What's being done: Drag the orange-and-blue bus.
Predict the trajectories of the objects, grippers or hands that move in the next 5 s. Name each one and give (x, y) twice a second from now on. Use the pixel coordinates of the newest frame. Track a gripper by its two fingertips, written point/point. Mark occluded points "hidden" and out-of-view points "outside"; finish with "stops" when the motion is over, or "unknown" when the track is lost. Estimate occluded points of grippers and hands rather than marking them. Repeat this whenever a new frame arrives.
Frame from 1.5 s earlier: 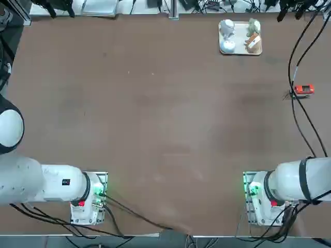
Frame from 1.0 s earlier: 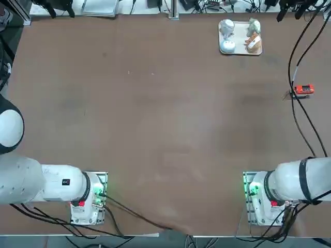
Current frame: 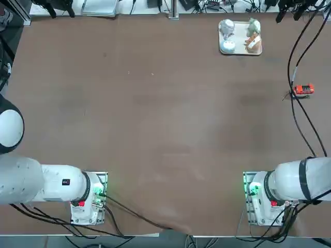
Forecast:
right gripper: (277, 22)/(296, 20) (283, 32)/(303, 33) (289, 41)/(309, 45) (292, 50)/(308, 57) (296, 58)/(306, 69) (299, 67)/(306, 80) (301, 75)/(308, 89) (302, 82)/(308, 96) (300, 84)/(305, 97) stops

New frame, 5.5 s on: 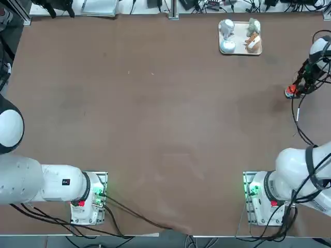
orange-and-blue toy bus: (296, 91) (280, 89) (268, 87) (252, 85) (237, 84) (225, 84) (216, 84) (209, 85) (206, 86) stops
right gripper: (294, 84)/(297, 96) (279, 82)/(282, 94) (266, 81)/(268, 92) (251, 79)/(253, 90) (236, 78)/(237, 89) (225, 78)/(225, 89) (216, 78)/(216, 89) (209, 79)/(208, 90) (206, 80)/(205, 91) (204, 79)/(204, 91) (207, 72)/(208, 85)

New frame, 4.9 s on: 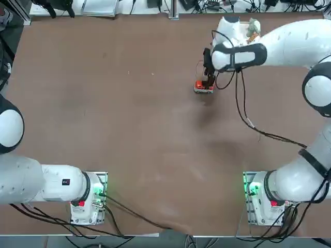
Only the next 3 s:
right gripper: (205, 76)/(206, 88) (212, 62)/(216, 75) (225, 53)/(237, 61) (249, 39)/(265, 45) (263, 32)/(280, 33) (275, 26)/(292, 24) (280, 23)/(298, 20)

